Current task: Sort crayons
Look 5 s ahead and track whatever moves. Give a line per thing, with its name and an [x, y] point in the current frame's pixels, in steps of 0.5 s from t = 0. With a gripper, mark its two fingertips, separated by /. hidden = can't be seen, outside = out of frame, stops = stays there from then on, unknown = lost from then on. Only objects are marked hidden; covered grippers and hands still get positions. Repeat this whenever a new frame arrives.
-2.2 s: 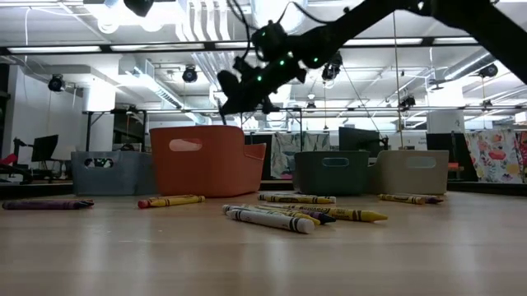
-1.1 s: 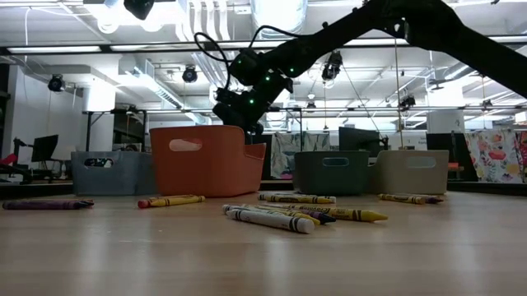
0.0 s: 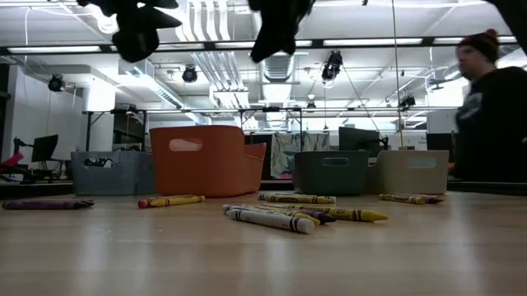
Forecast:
robot's left gripper: [177, 23]/[175, 12] [84, 73]/[85, 58] outside/[4, 149] outside outside outside outside outside outside outside outside
robot's right gripper: [255, 57]/[256, 60] [284, 16]/[283, 20] [291, 25]/[289, 29] [282, 23]/[280, 28] stops

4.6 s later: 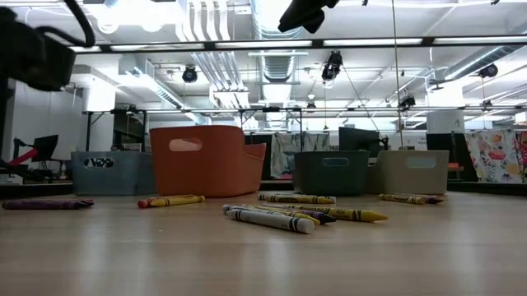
red crayon: hidden hidden hidden hidden [10, 68] [78, 74] [119, 78] hidden hidden hidden hidden
robot's left gripper: outside outside outside outside [48, 72]/[48, 72] [126, 56]/[126, 56] [155, 88]/[155, 88] [152, 137]/[152, 137] [143, 157]/[143, 157] [137, 175]/[139, 175] [139, 162]/[144, 163]
robot's right gripper: [283, 25]/[282, 29] [282, 24]/[281, 28] [282, 24]/[281, 28] [283, 24]/[281, 28] [315, 46]/[313, 50] [330, 74]/[328, 77] [308, 71]/[306, 74] [291, 85]/[291, 86] [286, 82]/[287, 84] [282, 78]/[283, 81] [279, 77]/[280, 79]

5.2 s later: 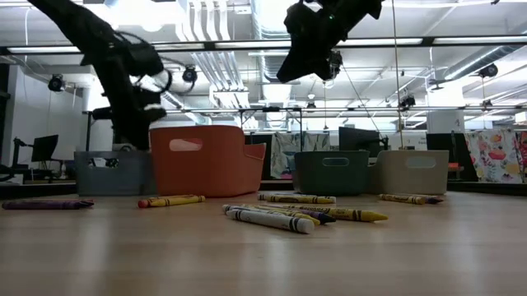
robot's left gripper: [141, 148]/[145, 148] [162, 101]/[165, 100] [184, 69]/[186, 68] stops
robot's right gripper: [280, 78]/[282, 80] [301, 86]/[304, 90] [351, 85]/[356, 90] [463, 121]/[469, 123] outside outside outside outside outside outside outside

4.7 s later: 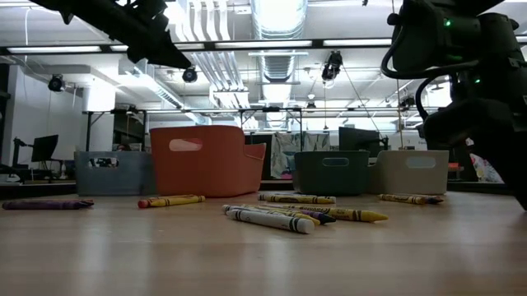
purple crayon: hidden hidden hidden hidden hidden hidden [524, 206] [493, 206] [484, 207] stops
robot's right gripper: outside outside [502, 202]/[505, 202] outside outside outside outside [425, 173]/[428, 173] [375, 124]/[378, 125] [458, 187]/[467, 189] [464, 219]/[470, 217]

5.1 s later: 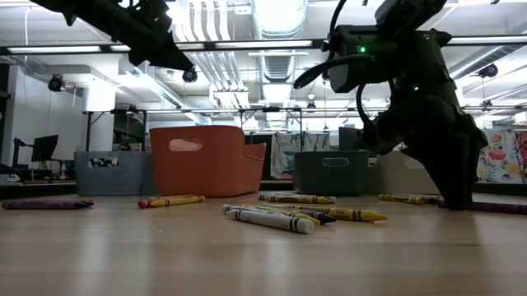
purple crayon: [483, 207] [477, 204] [370, 118] hidden hidden hidden hidden hidden hidden hidden hidden
robot's left gripper: [188, 68]/[190, 66] [188, 67]/[190, 66] [188, 67]/[190, 66] [188, 68]/[190, 66] [188, 68]/[190, 66] [188, 68]/[190, 66] [186, 74]/[188, 71] [183, 70]/[184, 65] [130, 62]/[131, 51] outside outside
robot's right gripper: [464, 220]/[468, 218] [444, 202]/[444, 202] [353, 113]/[353, 114] [306, 100]/[306, 100] [313, 157]/[313, 157] [314, 166]/[314, 165] [308, 145]/[309, 144] [293, 99]/[295, 99] [280, 78]/[281, 79] [275, 76]/[276, 77] [274, 74]/[275, 75]

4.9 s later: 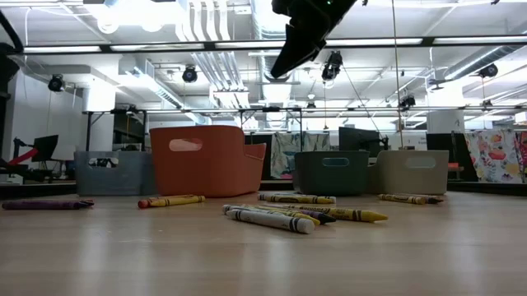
red crayon: hidden hidden hidden hidden [79, 79] [117, 101] [136, 128] hidden hidden hidden hidden
robot's left gripper: outside outside outside outside [89, 69]/[89, 69] [138, 96]/[138, 96] [151, 123]/[151, 123] [149, 147]/[150, 147] [148, 142]/[151, 143] [162, 92]/[164, 92] [183, 59]/[184, 58]
robot's right gripper: [275, 75]/[275, 76] [274, 74]/[275, 75] [274, 74]/[275, 75] [276, 75]/[276, 76] [298, 77]/[297, 78] [298, 72]/[297, 73] [297, 72]/[297, 73] [296, 72]/[296, 73] [296, 72]/[297, 73] [310, 82]/[313, 84] [339, 112]/[343, 115]

